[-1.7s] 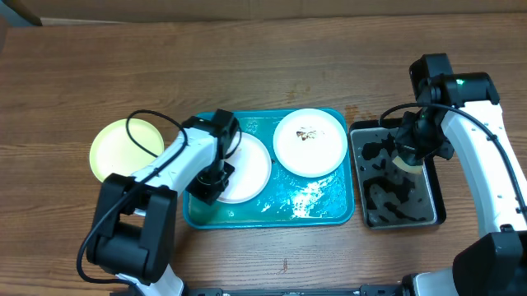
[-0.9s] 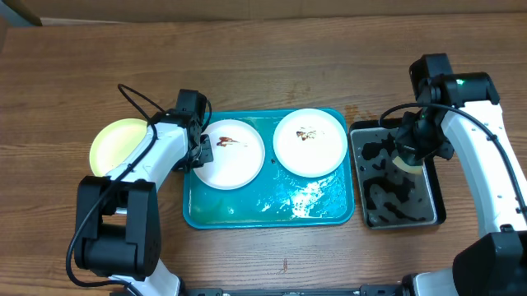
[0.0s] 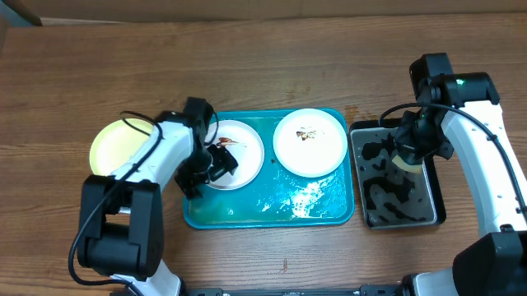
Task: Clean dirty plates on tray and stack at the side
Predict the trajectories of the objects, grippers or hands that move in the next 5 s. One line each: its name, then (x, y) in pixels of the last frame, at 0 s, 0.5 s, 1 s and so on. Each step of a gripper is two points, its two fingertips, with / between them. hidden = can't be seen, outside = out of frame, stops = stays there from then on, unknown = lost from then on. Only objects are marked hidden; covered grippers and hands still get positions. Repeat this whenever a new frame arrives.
white plate with red smear: (227, 155) (233, 161) (240, 167) (233, 171) (233, 171) (233, 171) (233, 171) (233, 171) (233, 171) (235, 173) (236, 174)
yellow and green sponge: (408, 161) (407, 160) (407, 160) (394, 142) (389, 163) (387, 174) (385, 182) (383, 174) (387, 160) (370, 161) (304, 157)
robot's left gripper: (202, 195)/(229, 174) (220, 186)/(221, 185) (206, 190)/(206, 190) (197, 187)/(197, 187) (196, 186)/(196, 186) (196, 187)/(196, 186) (196, 187)/(196, 187) (196, 187)/(196, 187) (196, 187)/(196, 186) (199, 183)/(199, 183) (199, 182)/(199, 182)
robot's right gripper: (418, 152)/(418, 152) (418, 152)/(418, 152) (418, 151)/(418, 151) (401, 136)/(401, 136) (394, 163)/(394, 163) (385, 171)/(385, 171) (396, 185)/(396, 185) (388, 180)/(388, 180) (395, 160)/(395, 160) (384, 162)/(384, 162) (302, 152)/(302, 152)

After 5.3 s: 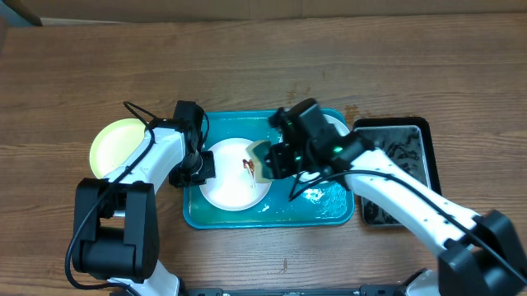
white plate with red smear: (236, 174) (237, 175) (237, 175) (242, 176) (245, 175) stops
yellow and green sponge: (261, 161) (238, 169) (232, 169) (249, 171) (266, 171) (274, 171) (276, 167) (267, 157) (266, 161) (272, 165) (278, 162)
robot's right gripper: (268, 161)/(268, 161) (245, 168)/(245, 168) (238, 169)/(238, 169) (254, 174)/(254, 174) (274, 172)/(274, 172) (281, 172)/(281, 172) (289, 162)/(289, 162) (279, 152)/(279, 152) (268, 164)/(268, 164) (283, 168)/(283, 168) (288, 159)/(288, 159)

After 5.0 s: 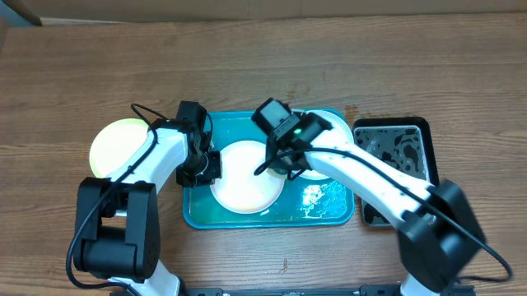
white plate with red smear: (247, 177) (242, 179) (211, 155) (209, 142) (204, 132) (189, 139) (173, 146) (148, 149) (125, 150) stops
yellow and green sponge: (278, 162) (337, 155) (399, 152) (400, 155) (402, 157) (402, 157) (402, 157) (402, 157) (402, 157) (400, 156) (394, 157)
robot's left gripper: (209, 182)/(209, 182) (204, 183)/(204, 183) (173, 161)/(173, 161) (168, 152)/(168, 152) (176, 140)/(176, 140) (175, 136)/(175, 136) (166, 138)/(167, 138) (104, 167)/(104, 167) (93, 174)/(94, 172) (121, 155)/(144, 132) (202, 147)/(232, 139)
robot's right gripper: (288, 159)/(288, 159) (348, 150)/(348, 150) (408, 145)/(408, 145) (411, 155)/(411, 155) (409, 154)/(409, 154) (409, 154)/(409, 154) (409, 154)/(409, 154) (409, 155)/(409, 155) (409, 155)/(409, 155) (409, 154)/(409, 154) (390, 154)/(390, 154)

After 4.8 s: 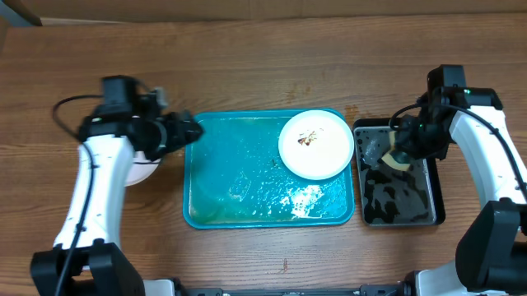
yellow and green sponge: (398, 154) (389, 161) (381, 168) (375, 172) (377, 165) (387, 162) (396, 166) stops
robot's left gripper: (177, 144)/(206, 131) (215, 152)/(246, 149) (215, 154)/(246, 151) (214, 154)/(245, 151) (218, 154)/(241, 152) (243, 153)/(270, 153) (281, 173)/(306, 167) (277, 172)/(299, 163) (283, 176)/(304, 168) (281, 177)/(301, 170) (279, 179)/(297, 172)
robot's right gripper: (402, 151)/(402, 151) (377, 175)/(377, 175) (373, 171)/(373, 171) (379, 178)/(379, 178) (381, 178)/(381, 178) (396, 160)/(396, 160) (405, 164)/(405, 164) stops

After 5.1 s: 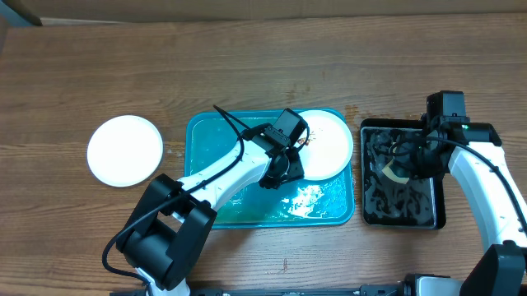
white plate with brown specks: (315, 145) (317, 145) (314, 149) (310, 152) (306, 156) (298, 166) (296, 169) (296, 170) (296, 171) (298, 174) (300, 176)
yellow and green sponge: (397, 168) (397, 168) (397, 168) (397, 168) (397, 168) (352, 158) (310, 155) (284, 156) (282, 160) (285, 166) (304, 169)
robot's left gripper: (280, 179)/(295, 174) (279, 181)/(291, 177) (282, 174)/(297, 169) (283, 174)/(298, 169) (274, 180)/(277, 179) (259, 175)/(259, 175) (258, 176)/(259, 176) (258, 176)/(259, 176) (258, 176)/(259, 176) (259, 178)/(259, 178) (261, 181)/(261, 181)
robot's right gripper: (405, 164)/(405, 164) (405, 164)/(405, 164) (405, 164)/(405, 164) (405, 164)/(405, 164) (404, 165)/(404, 165) (361, 159)/(361, 159) (296, 152)/(296, 152) (286, 157)/(286, 157) (285, 161)/(285, 161) (291, 169)/(291, 169) (310, 171)/(310, 171)

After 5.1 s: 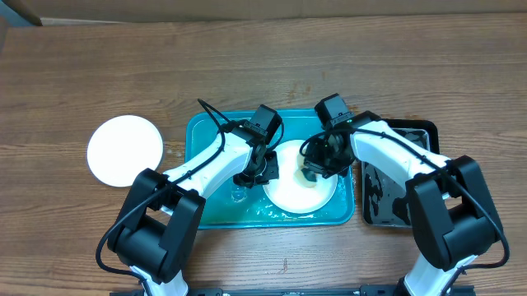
white plate with brown specks: (300, 176) (300, 176) (283, 173) (251, 165) (218, 149) (205, 132) (204, 126) stops
yellow and green sponge: (309, 169) (326, 169) (363, 159) (395, 157) (406, 159) (394, 170) (385, 181) (382, 183) stops
robot's left gripper: (261, 181)/(261, 181) (260, 180)/(260, 180) (251, 181)/(251, 181) (210, 158)/(211, 158) (184, 157)/(184, 157) (179, 134)/(179, 134) stops
robot's right gripper: (316, 171)/(316, 171) (334, 167)/(334, 167) (361, 148)/(361, 148) (417, 152)/(417, 152) (419, 151)/(419, 151) (399, 163)/(399, 163) (400, 182)/(400, 182) (393, 183)/(393, 183) (391, 177)/(391, 177) (390, 184)/(390, 184) (388, 180)/(388, 180)

